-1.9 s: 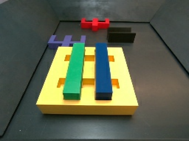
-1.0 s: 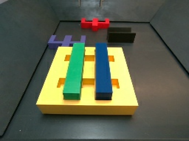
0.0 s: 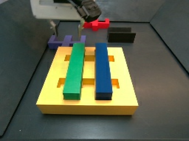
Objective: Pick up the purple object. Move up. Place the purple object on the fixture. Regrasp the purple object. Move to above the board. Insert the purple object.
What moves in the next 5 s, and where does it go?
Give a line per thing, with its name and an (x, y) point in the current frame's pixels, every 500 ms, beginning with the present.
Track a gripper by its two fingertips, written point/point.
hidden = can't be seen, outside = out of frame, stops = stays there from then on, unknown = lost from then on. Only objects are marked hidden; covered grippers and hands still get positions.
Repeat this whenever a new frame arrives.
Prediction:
purple three-pronged block: (67, 43) (67, 43) (67, 43) (67, 43) (66, 42) (67, 41) (67, 40) (70, 37) (74, 32) (79, 27) (91, 24)
robot gripper: (57, 37)/(79, 37) (58, 46)/(78, 46) (56, 48)/(76, 48) (53, 51)/(74, 51) (58, 47)/(71, 47) (61, 46)/(70, 46) (61, 45)/(70, 45) (64, 42)/(73, 43) (69, 38)/(78, 39) (74, 34)/(83, 34) (87, 31)/(97, 30)

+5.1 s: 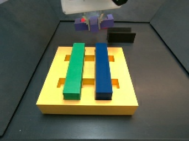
purple three-pronged block: (94, 24) (101, 23) (109, 22) (117, 21) (124, 22) (125, 25) (123, 28) stops
robot gripper: (89, 30)/(100, 29) (98, 29)/(107, 28) (106, 27)/(116, 26) (114, 24)/(124, 23) (121, 24)/(131, 23) (123, 26)/(132, 25) (117, 27)/(132, 26) (114, 25)/(135, 25) (117, 18)/(138, 19) (120, 15)/(141, 17) (121, 16)/(141, 18)

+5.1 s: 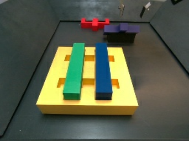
robot gripper: (121, 16)/(141, 18) (116, 16)/(137, 19) (116, 19)/(137, 21) (115, 22)/(136, 24) (115, 25)/(135, 26) (114, 28)/(133, 28) (118, 27)/(129, 28) (119, 26)/(128, 27) (119, 25)/(128, 26) (119, 25)/(127, 25) outside

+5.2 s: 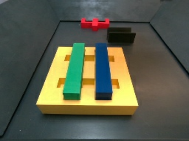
purple three-pronged block: hidden hidden hidden hidden hidden (98, 19) (97, 52) (94, 57) (89, 59) (88, 71) (87, 70)
robot gripper: outside outside outside outside outside outside (88, 44)/(108, 45) (84, 51)/(104, 50) (79, 53)/(99, 53) (79, 65)/(97, 65) (78, 65)/(96, 65)

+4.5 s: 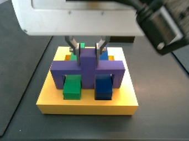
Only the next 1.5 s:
purple three-pronged block: (88, 71) (87, 70) (87, 71) (88, 75)
robot gripper: (79, 65)/(97, 65) (78, 65)/(96, 65) (78, 65)/(96, 65) (80, 70)/(98, 70)

